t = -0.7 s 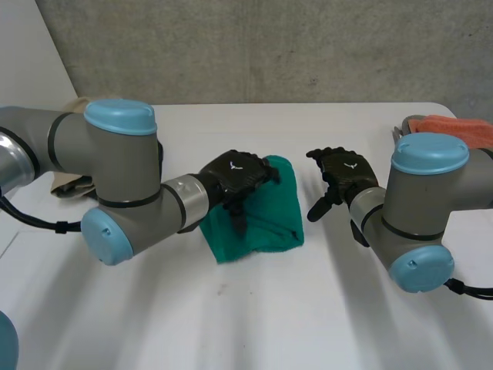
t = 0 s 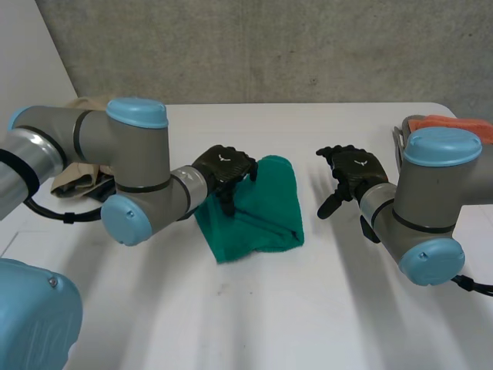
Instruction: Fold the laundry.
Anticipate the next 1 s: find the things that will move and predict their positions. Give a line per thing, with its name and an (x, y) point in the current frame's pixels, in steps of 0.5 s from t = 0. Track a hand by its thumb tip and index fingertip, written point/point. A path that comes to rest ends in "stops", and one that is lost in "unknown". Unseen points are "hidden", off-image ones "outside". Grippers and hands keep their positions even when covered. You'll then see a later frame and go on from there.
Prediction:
green folded towel: (251, 209) (240, 213) (233, 215)
left black-gloved robot hand: (230, 215)/(253, 180) (213, 227)/(232, 202) (199, 216)/(219, 171)
right black-gloved robot hand: (320, 216)/(317, 153) (315, 219)/(307, 156) (295, 212)/(278, 149)

